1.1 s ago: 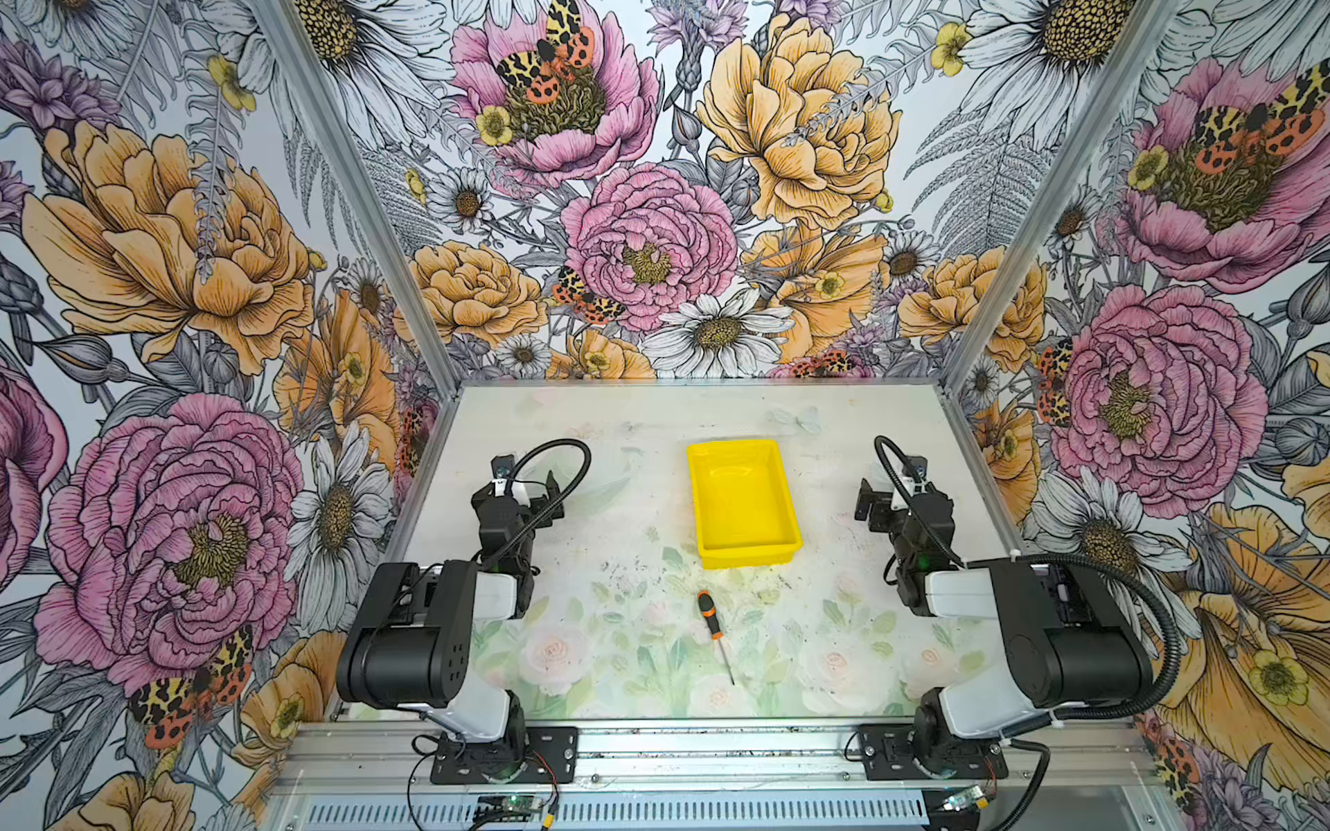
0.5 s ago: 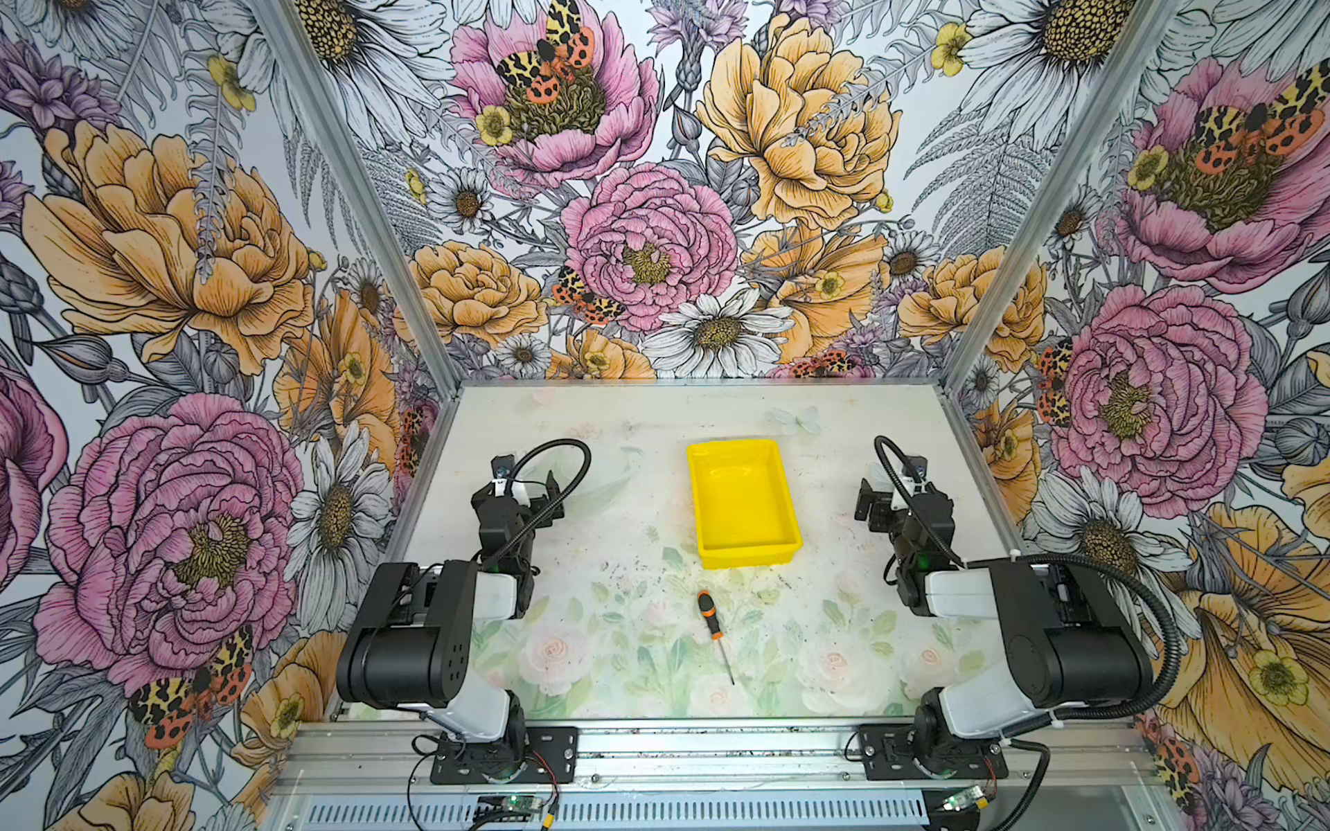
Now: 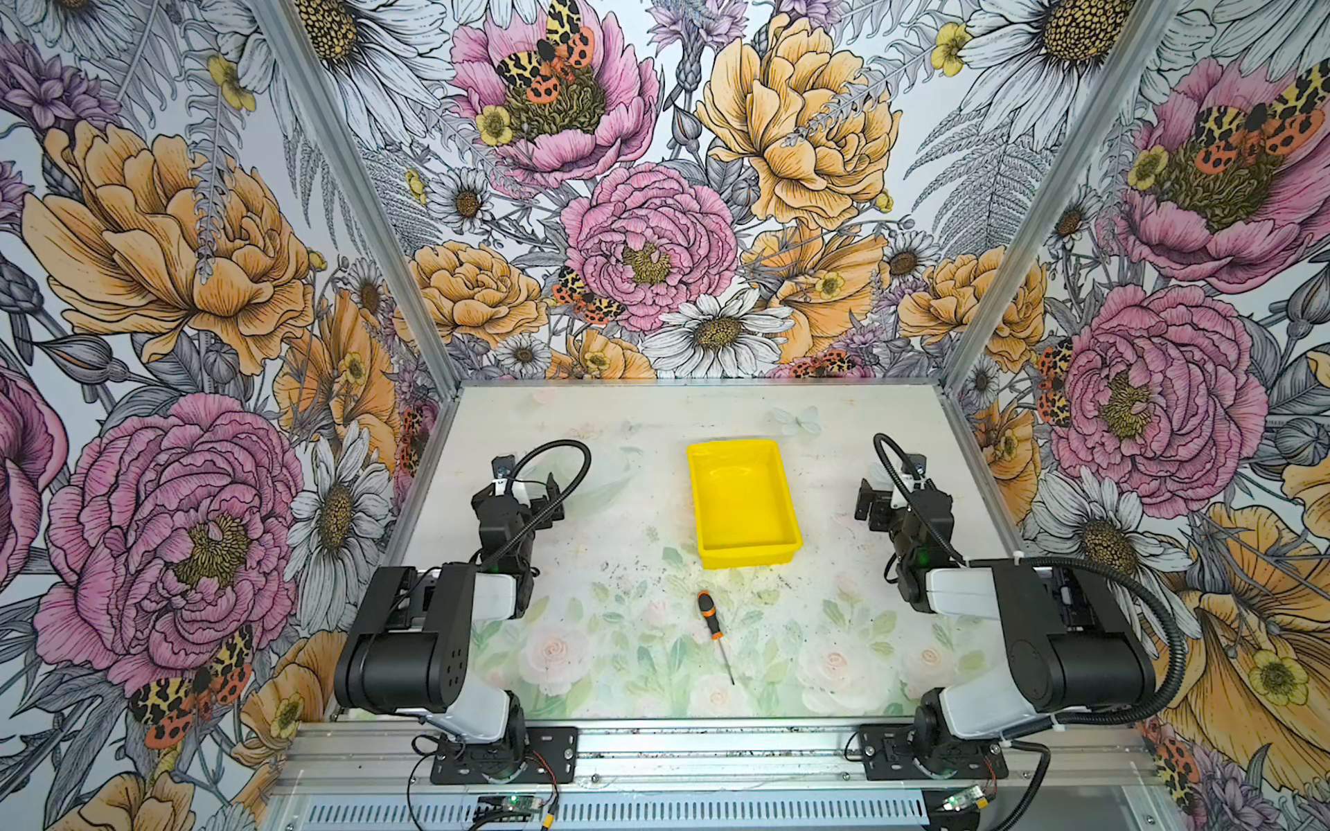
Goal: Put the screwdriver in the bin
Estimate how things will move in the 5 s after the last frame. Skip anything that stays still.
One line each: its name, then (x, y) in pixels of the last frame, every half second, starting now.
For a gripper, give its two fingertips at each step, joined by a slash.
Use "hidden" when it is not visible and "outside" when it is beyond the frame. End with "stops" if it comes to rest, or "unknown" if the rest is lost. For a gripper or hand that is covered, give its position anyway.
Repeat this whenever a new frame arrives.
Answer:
screwdriver with black and orange handle: (715, 629) (715, 629) (715, 629) (715, 629) (715, 629) (715, 629) (715, 621) (714, 594) (713, 567) (735, 490) (740, 474)
left gripper: (522, 486)/(557, 484) (530, 483)/(566, 481) (545, 476)/(582, 476) (580, 499)/(613, 499) (581, 528)/(610, 532) (557, 529)/(587, 532) (554, 533)/(586, 537) (560, 536)/(591, 539) (565, 540)/(596, 542) (603, 544)/(633, 545) (638, 548)/(669, 551)
right gripper: (860, 490)/(889, 499) (840, 473)/(865, 480) (795, 518)/(818, 520) (741, 584)/(764, 584) (706, 614)/(731, 615) (699, 622)/(724, 617) (701, 613)/(719, 607) (701, 588)/(720, 581) (702, 563)/(721, 556) (723, 486)/(741, 481) (728, 470)/(747, 465)

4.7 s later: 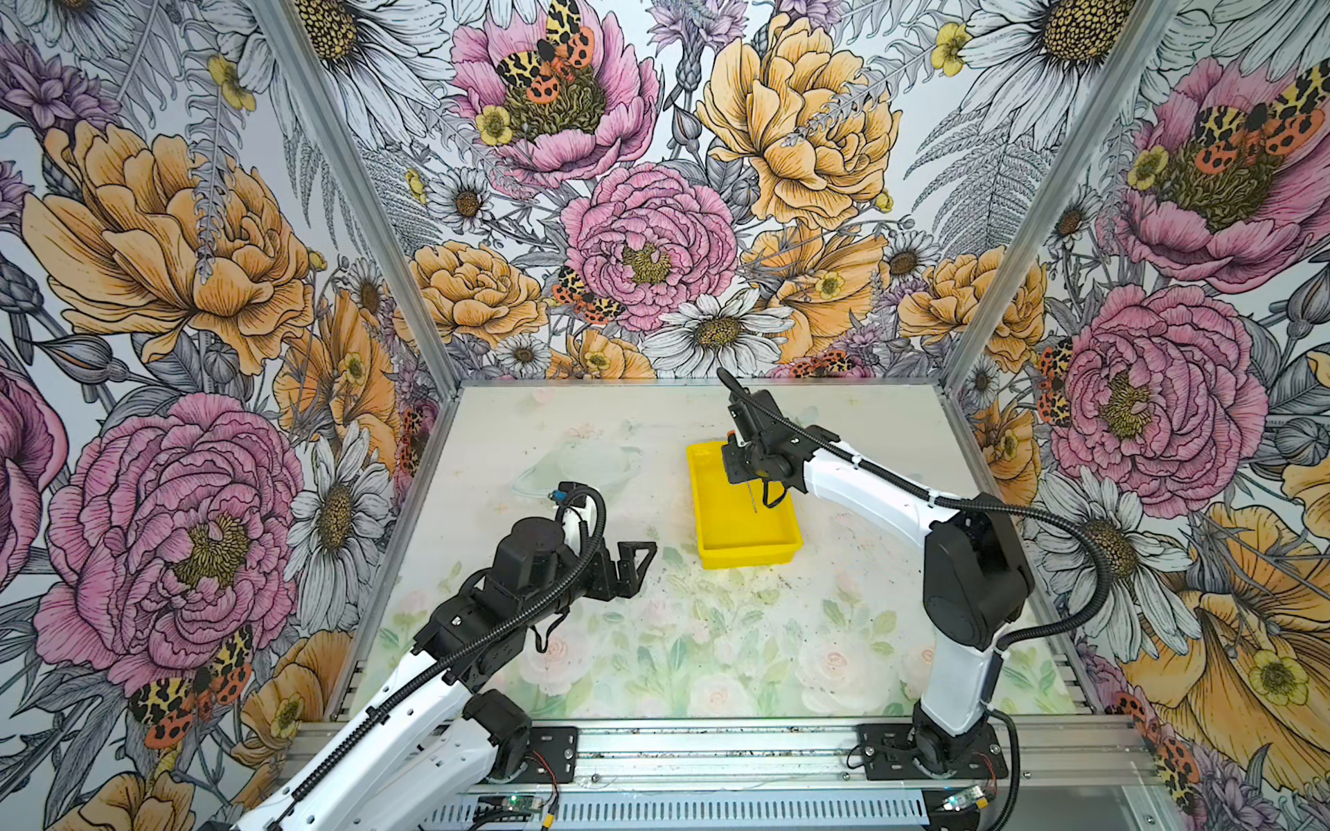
screwdriver with black and orange handle: (740, 465) (741, 482) (742, 494) (732, 498) stops
left gripper: (625, 544)/(657, 546) (648, 550)/(679, 555) (663, 552)/(694, 559) (643, 552)/(674, 553) (618, 548)/(647, 551) (569, 524)/(601, 523) (540, 502)/(575, 499) (540, 489)/(576, 487) (534, 481)/(569, 479) stops
right gripper: (727, 461)/(746, 457) (729, 477)/(747, 471) (728, 488)/(749, 482) (739, 470)/(762, 465) (802, 510)/(826, 510) (855, 536)/(882, 541) (874, 529)/(901, 537) (864, 499)/(891, 508) (862, 487)/(889, 496) stops

